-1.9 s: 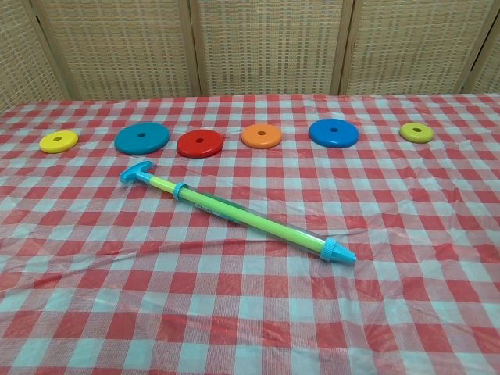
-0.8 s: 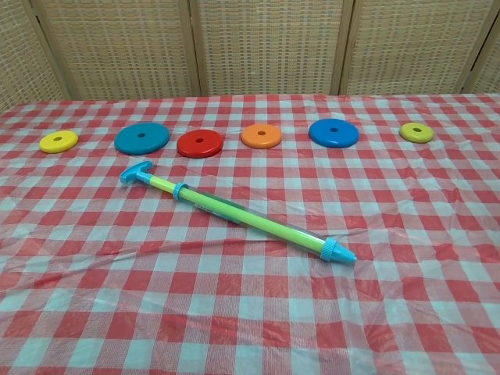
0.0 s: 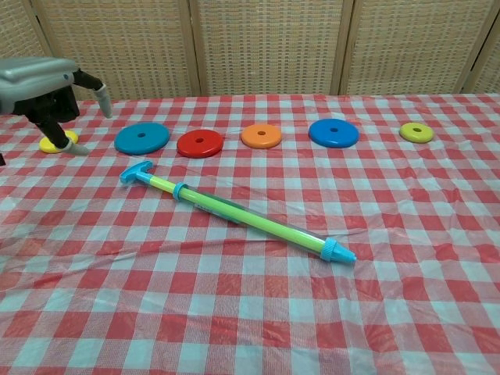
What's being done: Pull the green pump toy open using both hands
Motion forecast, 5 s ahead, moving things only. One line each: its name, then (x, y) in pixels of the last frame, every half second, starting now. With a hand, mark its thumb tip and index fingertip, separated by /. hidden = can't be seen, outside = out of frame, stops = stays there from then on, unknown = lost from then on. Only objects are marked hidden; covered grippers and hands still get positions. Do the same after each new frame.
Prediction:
green pump toy: (238, 214) (238, 214) (238, 214) (238, 214) (234, 211) (227, 197) (225, 160) (236, 125) (254, 120) (276, 121) (288, 121)
left robot hand: (87, 152)/(109, 116) (136, 168)/(149, 144) (146, 190)/(158, 168) (158, 197)/(168, 177) (161, 192)/(170, 178) (151, 174)/(158, 160) (143, 143)/(148, 129) (152, 115)/(156, 100) (172, 110)/(176, 95) (192, 114)/(195, 99) (202, 116)/(205, 101)
right robot hand: outside outside outside outside outside outside outside (493, 134)/(470, 66) (462, 133)/(440, 75) (432, 141)/(412, 92) (416, 147)/(400, 103)

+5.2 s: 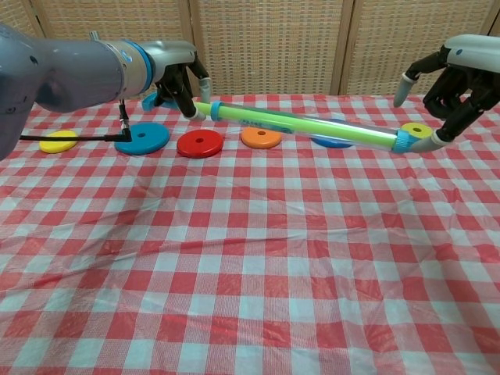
green pump toy: (290, 123) (298, 127) (298, 126) (299, 128) (300, 130) (300, 130) (303, 129) (309, 124) (313, 115) (317, 111) (323, 111)
left robot hand: (204, 117)/(206, 102) (209, 123)/(211, 108) (209, 123)/(211, 107) (210, 125)/(212, 110) (210, 127)/(212, 112) (207, 126)/(209, 110) (191, 127)/(193, 111) (174, 126)/(176, 111) (161, 123)/(162, 108) (154, 123)/(154, 108) (150, 124)/(150, 108)
right robot hand: (411, 148)/(396, 105) (406, 152)/(391, 109) (408, 160)/(398, 125) (405, 161)/(397, 129) (398, 157)/(396, 134) (402, 156)/(399, 134) (425, 151)/(423, 129) (459, 141)/(459, 120) (487, 128)/(488, 107) outside outside

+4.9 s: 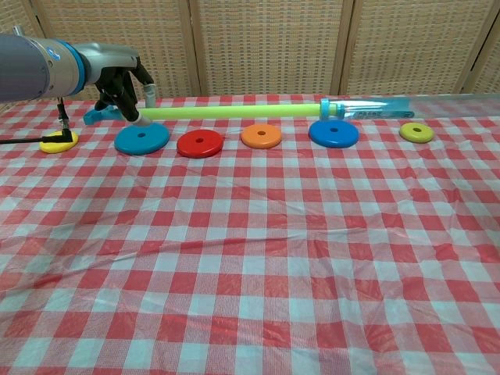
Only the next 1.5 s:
green pump toy: (323, 109) (323, 134) (319, 201) (319, 201)
left robot hand: (150, 123)/(150, 107) (141, 138)/(151, 115) (110, 172)/(153, 116) (107, 151)/(152, 78)

